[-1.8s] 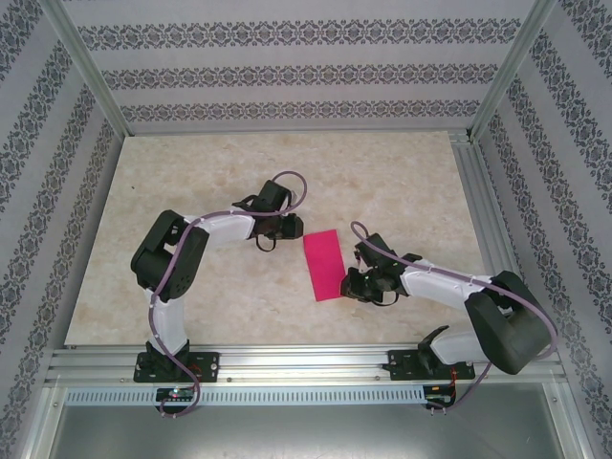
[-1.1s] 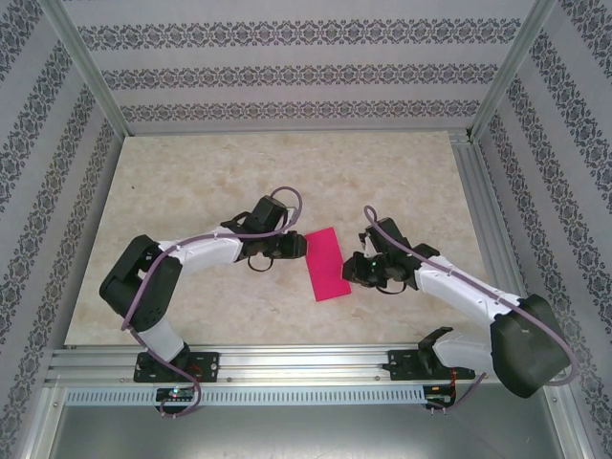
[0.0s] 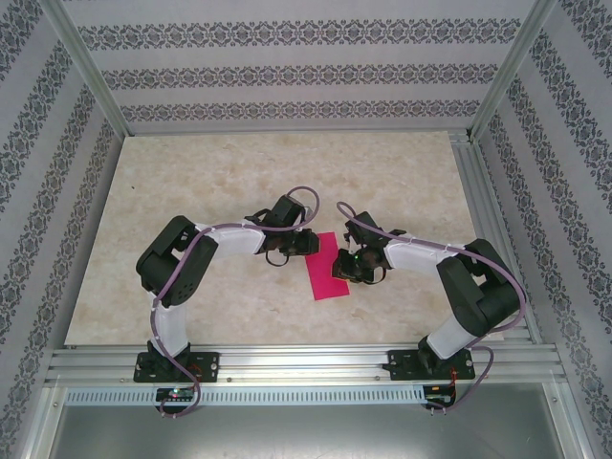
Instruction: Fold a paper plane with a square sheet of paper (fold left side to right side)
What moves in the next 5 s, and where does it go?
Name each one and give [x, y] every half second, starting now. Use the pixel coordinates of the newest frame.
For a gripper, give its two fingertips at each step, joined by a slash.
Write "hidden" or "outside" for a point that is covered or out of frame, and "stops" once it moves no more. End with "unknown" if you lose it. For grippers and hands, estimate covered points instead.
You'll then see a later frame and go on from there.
pink folded paper: [325, 266] [325, 266] [312, 254] [309, 252] stops
robot's left gripper: [311, 248]/[317, 248] [306, 247]/[311, 247] [292, 237]/[298, 236] [290, 237]/[296, 236] [290, 238]/[297, 237] [292, 229]/[299, 228] [288, 232]/[295, 231] [278, 230]/[286, 228] [255, 223]/[266, 220] [265, 246]/[277, 240] [276, 240]/[284, 235]
robot's right gripper: [334, 276]/[338, 278] [334, 276]/[338, 277] [334, 276]/[338, 277] [330, 262]/[334, 263] [317, 269]/[321, 270] [317, 270]/[321, 271] [317, 270]/[322, 271] [315, 268]/[319, 269] [317, 269]/[321, 270] [331, 247]/[343, 251] [330, 259]/[341, 264]

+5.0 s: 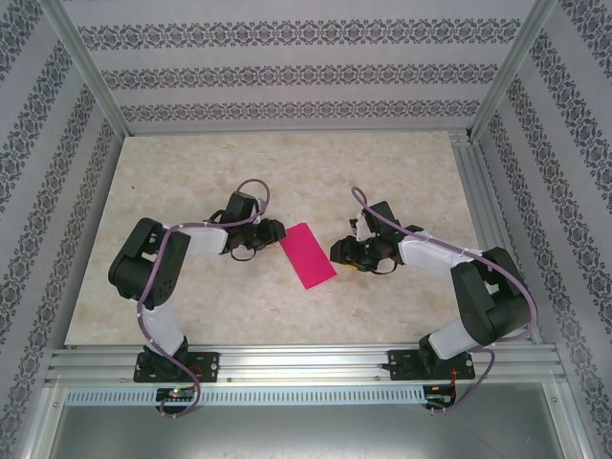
pink folded paper: [307, 255] [316, 258] [318, 258] stops
robot's left gripper: [276, 239]/[285, 235] [293, 235]/[300, 231] [303, 235]/[308, 233] [313, 232]/[314, 232] [319, 227]/[319, 226] [319, 227]/[320, 227] [319, 227]/[320, 227] [319, 226]/[319, 226] [319, 228]/[319, 228] [317, 230]/[317, 230] [312, 233]/[315, 231]
robot's right gripper: [330, 259]/[341, 264] [338, 261]/[348, 266] [335, 266]/[344, 272] [343, 250]/[351, 256] [343, 239]/[350, 245] [338, 236]/[345, 242] [338, 238]/[343, 243] [339, 238]/[343, 242] [334, 243]/[339, 246] [327, 250]/[332, 253] [330, 260]/[332, 262]

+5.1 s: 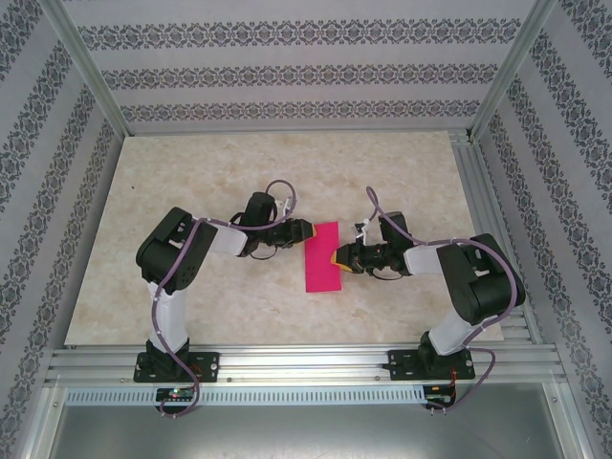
robot's left gripper: [308, 237]/[315, 233] [291, 234]/[305, 237] [316, 274]/[332, 287] [324, 275]/[342, 292] [327, 280]/[340, 292] [333, 285]/[334, 285] [328, 282]/[329, 283] [321, 279]/[322, 279] [315, 273]/[315, 273] [307, 272]/[308, 272] [307, 271]/[307, 271]
robot's right gripper: [330, 261]/[332, 262] [332, 258]/[333, 260] [331, 258]/[333, 260] [331, 260]/[333, 262] [331, 261]/[333, 263] [332, 263]/[334, 265] [331, 249]/[340, 259] [342, 269]/[345, 271] [335, 283]/[338, 285] stops

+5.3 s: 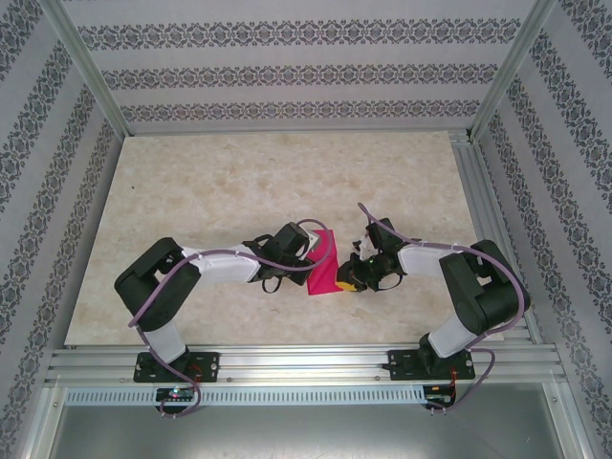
robot's left gripper: [307, 269]/[308, 269] [307, 269]/[307, 269] [308, 269]/[308, 269] [308, 269]/[308, 269] [307, 269]/[308, 269] [307, 267]/[307, 268] [305, 265]/[306, 266] [292, 250]/[300, 254] [312, 277]/[317, 278] [316, 282]/[321, 283] [314, 283]/[319, 284]
robot's right gripper: [335, 283]/[338, 286] [335, 284]/[338, 286] [334, 279]/[338, 282] [319, 263]/[322, 266] stops

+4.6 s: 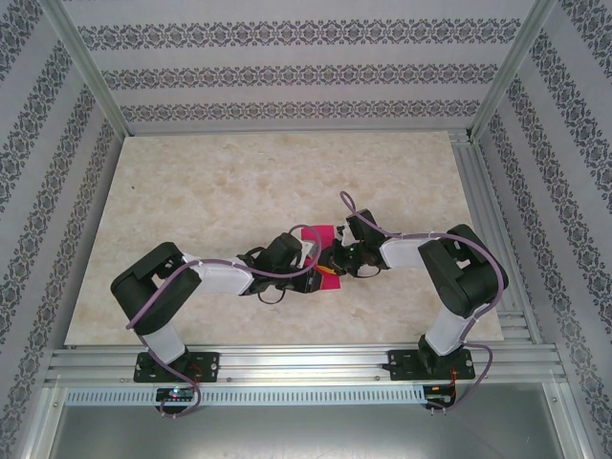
pink folded paper: [320, 257] [320, 257] [322, 256] [326, 252] stops
robot's right gripper: [317, 266]/[319, 268] [317, 266]/[320, 268] [317, 265]/[320, 267] [327, 256]/[329, 258] [323, 257]/[326, 259] [322, 259]/[325, 260] [322, 259]/[325, 261] [323, 255]/[326, 257] [321, 264]/[321, 264] stops

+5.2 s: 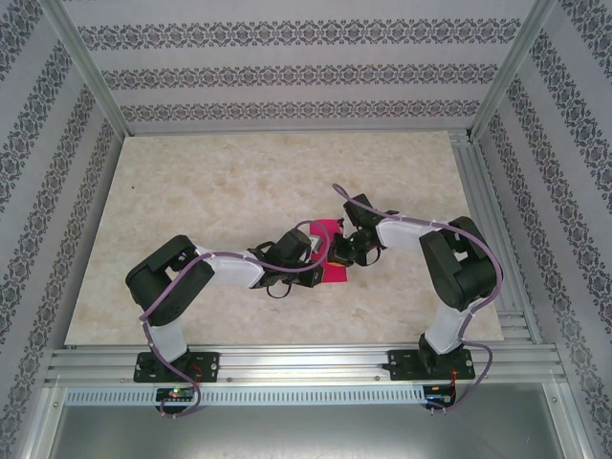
robot's right gripper: [329, 262]/[329, 262] [344, 248]/[344, 248] [327, 265]/[328, 266] [323, 268]/[323, 268] [323, 270]/[323, 270] [331, 262]/[332, 262] [347, 246]/[348, 246] [330, 254]/[331, 254] stops

